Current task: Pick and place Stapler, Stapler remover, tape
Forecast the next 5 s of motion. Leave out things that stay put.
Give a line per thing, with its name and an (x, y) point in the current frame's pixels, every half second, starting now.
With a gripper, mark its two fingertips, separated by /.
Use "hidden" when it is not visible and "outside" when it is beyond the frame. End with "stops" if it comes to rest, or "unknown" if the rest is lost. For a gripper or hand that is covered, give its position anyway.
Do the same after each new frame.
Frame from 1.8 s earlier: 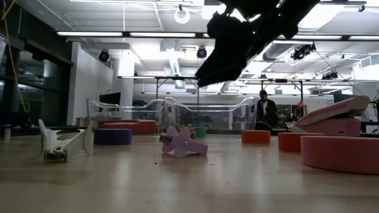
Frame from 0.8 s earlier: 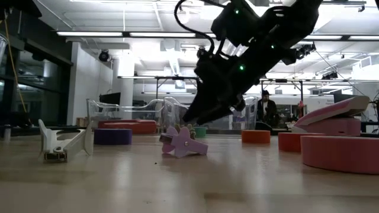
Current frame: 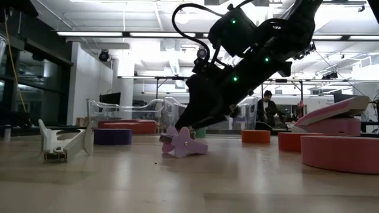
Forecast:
small beige stapler remover: (184, 133) hidden hidden hidden (171, 101) hidden hidden hidden hidden hidden hidden
robot's left gripper: (35, 14)/outside (35, 14)/outside (35, 14)/outside (35, 14)/outside (43, 12)/outside outside outside outside outside outside outside
robot's right gripper: (178, 127)/(191, 128) (174, 135)/(189, 135) (177, 138)/(187, 138) (178, 135)/(182, 135) (175, 100)/(178, 103) (176, 39)/(176, 45) (180, 3)/(180, 10) outside outside outside outside

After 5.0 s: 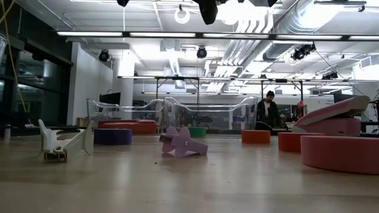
robot's right gripper: outside outside outside outside outside outside outside outside outside/(188, 16) (194, 14)/(193, 30) (197, 20)/(196, 35)

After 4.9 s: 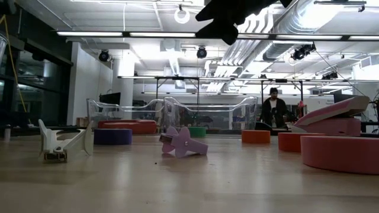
orange tape roll: (256, 137) (256, 137) (256, 137) (256, 137) (256, 137) (256, 137) (255, 137) (253, 137) (252, 137) (257, 136) (256, 126)
robot's left gripper: outside outside outside outside outside (65, 26)/(62, 8) (73, 25)/(70, 10) (72, 26)/(68, 10) (70, 29)/(65, 15) (71, 29)/(64, 15) (68, 28)/(60, 14)
robot's right gripper: (197, 20)/(196, 35) (197, 21)/(196, 35) (200, 22)/(198, 37) (208, 36)/(207, 50) (225, 65)/(233, 75) (240, 94)/(251, 99) (249, 120)/(258, 122) (254, 133)/(253, 131) (261, 137)/(254, 133) (264, 138)/(260, 135) (264, 136)/(264, 136)

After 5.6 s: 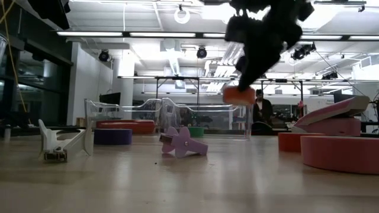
orange tape roll: (239, 96) (220, 76) (223, 93) (227, 108) (226, 118) (223, 125) (220, 133) stops
robot's left gripper: (66, 28)/(58, 13) (68, 28)/(61, 14) (69, 28)/(62, 13) (69, 27)/(62, 13) (69, 27)/(62, 13) (71, 22)/(63, 7) (74, 13)/outside (71, 11)/outside (66, 8)/outside stops
robot's right gripper: (239, 91)/(238, 91) (215, 71)/(215, 71) (215, 88)/(216, 88) (217, 108)/(219, 108) (216, 111)/(224, 113) (214, 93)/(224, 98) (186, 53)/(192, 65) (194, 66)/(205, 79) (228, 65)/(243, 72) (273, 88)/(293, 88) (315, 117)/(346, 111)

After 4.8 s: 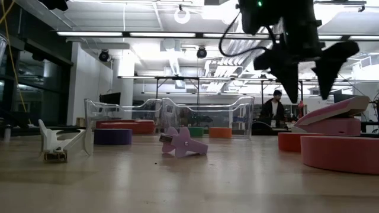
pink and white stapler: (332, 120) (332, 120) (328, 117) (324, 115) (313, 106) (275, 69) (237, 32) (219, 15) (204, 1) hidden hidden
robot's left gripper: (65, 8)/outside (64, 8)/outside (64, 8)/outside (65, 9)/outside (72, 3)/outside outside outside outside outside outside outside
robot's right gripper: (299, 103)/(326, 99) (320, 136)/(355, 131) (329, 148)/(363, 145) (336, 148)/(350, 147) (318, 127)/(329, 127) (275, 83)/(284, 86) (227, 44)/(234, 50) (194, 14)/(199, 21) outside outside outside

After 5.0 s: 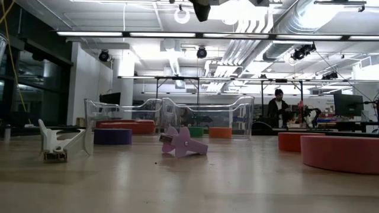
pink and white stapler: hidden hidden hidden hidden hidden hidden (156, 6) (139, 44) (136, 69) (135, 83) (134, 93)
robot's left gripper: outside outside outside outside outside outside outside (158, 44)/(163, 38) (153, 71)/(158, 67) (151, 85)/(153, 83) (148, 104)/(150, 101)
robot's right gripper: outside outside outside outside outside outside outside/(173, 22) (186, 14)/(187, 33) (188, 26)/(192, 42) (189, 34)/(196, 47) (190, 37)/(198, 50)

